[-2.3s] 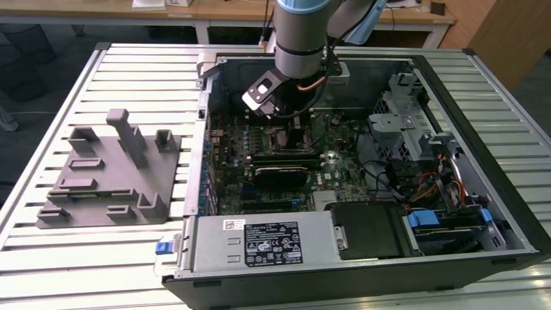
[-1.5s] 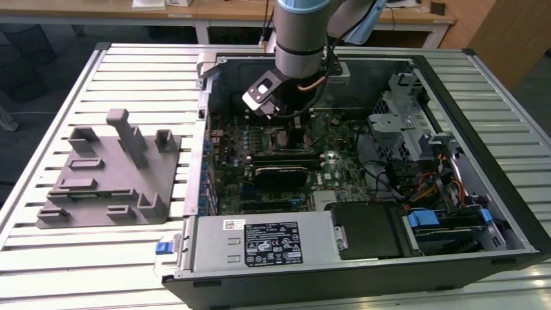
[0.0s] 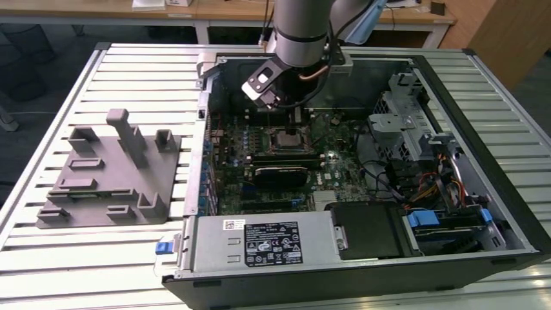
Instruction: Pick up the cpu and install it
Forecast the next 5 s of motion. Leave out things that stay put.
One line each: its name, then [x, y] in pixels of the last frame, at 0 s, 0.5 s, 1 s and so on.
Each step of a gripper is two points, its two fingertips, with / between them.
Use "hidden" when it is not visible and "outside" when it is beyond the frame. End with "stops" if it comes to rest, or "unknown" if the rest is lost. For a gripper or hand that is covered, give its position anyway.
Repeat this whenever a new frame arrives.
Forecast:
gripper: [290, 145]/[290, 141] [290, 141]/[290, 141] [291, 140]/[291, 140] [291, 139]/[291, 139] [291, 138]/[291, 138] [291, 137]/[291, 137] [291, 136]/[291, 136] [291, 136]/[291, 136] [291, 134]/[291, 134] stops

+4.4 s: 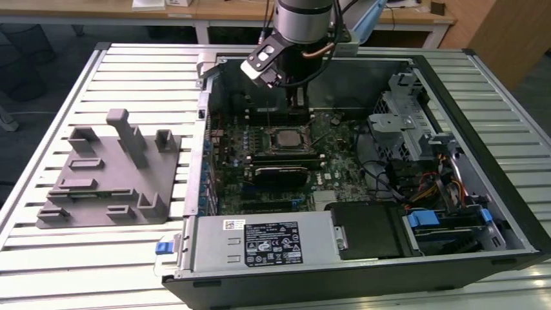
gripper: [292, 130]/[291, 130] [292, 131]/[292, 130] [292, 132]/[292, 132] [297, 132]/[297, 131] [298, 131]/[298, 130] [299, 127]/[298, 127] [300, 127]/[300, 126] [304, 127]/[304, 126] [307, 126]/[307, 126] [310, 126]/[310, 126] [312, 126]/[312, 126]

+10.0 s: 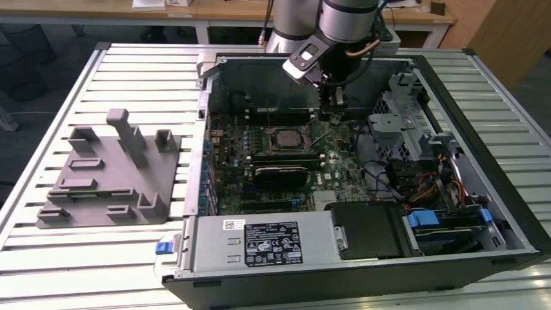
gripper: [323, 129]/[323, 128] [324, 129]/[324, 128] [325, 129]/[325, 128] [326, 128]/[326, 128] [327, 128]/[327, 128] [329, 128]/[329, 128] [332, 128]/[332, 127] [334, 128]/[334, 127] [336, 128]/[336, 128] stops

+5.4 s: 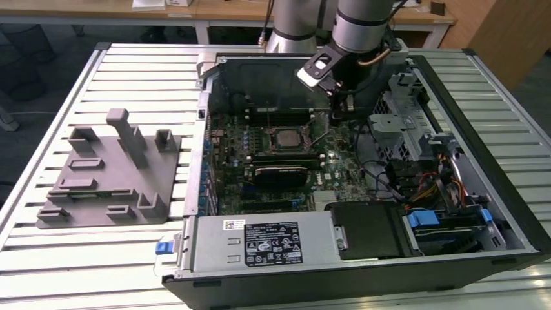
metal CPU socket retention bracket: [319, 131] [316, 130] [314, 129] [312, 128] [309, 127] [306, 127] [303, 127] [299, 129] [292, 135] stops
gripper: [333, 132]/[333, 132] [329, 132]/[329, 132] [327, 133]/[327, 132] [325, 133]/[325, 133] [322, 133]/[322, 133] [319, 133]/[319, 133] [316, 133]/[316, 133] [313, 133]/[313, 133] [310, 133]/[310, 133] [307, 134]/[307, 133] [305, 134]/[305, 134]

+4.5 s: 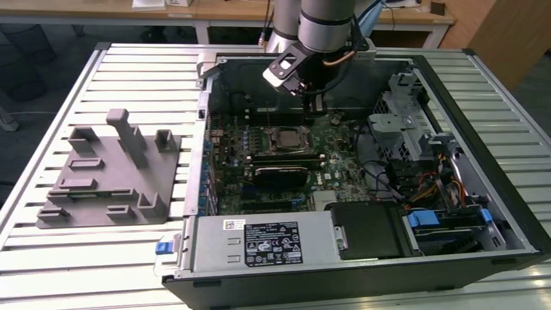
gripper: [307, 134]/[307, 133] [305, 134]/[305, 134] [305, 134]/[305, 134] [304, 134]/[304, 134] [304, 134]/[304, 134] [301, 134]/[300, 134] [298, 135]/[298, 135] [298, 135]/[298, 135] [297, 135]/[297, 135] stops

